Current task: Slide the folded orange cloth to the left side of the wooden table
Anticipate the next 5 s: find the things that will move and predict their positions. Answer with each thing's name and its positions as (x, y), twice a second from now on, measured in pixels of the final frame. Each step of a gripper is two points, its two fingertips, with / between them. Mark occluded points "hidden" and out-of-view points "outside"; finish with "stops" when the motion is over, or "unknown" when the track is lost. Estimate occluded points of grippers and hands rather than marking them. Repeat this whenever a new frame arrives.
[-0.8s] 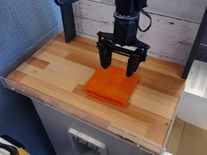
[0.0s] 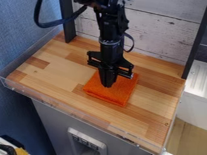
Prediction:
folded orange cloth: (112, 84) (112, 84) (112, 84) (98, 80) (84, 76) (71, 73) (60, 71) (58, 71) stops
black robot gripper: (105, 86)/(109, 87) (102, 89)/(106, 90) (101, 91)/(104, 92) (85, 84)/(88, 86) (70, 79)/(73, 80) (56, 75)/(59, 76) (44, 72)/(51, 73) (49, 52)/(64, 56) (59, 38)/(78, 43) (66, 35)/(86, 41) (67, 30)/(88, 36)

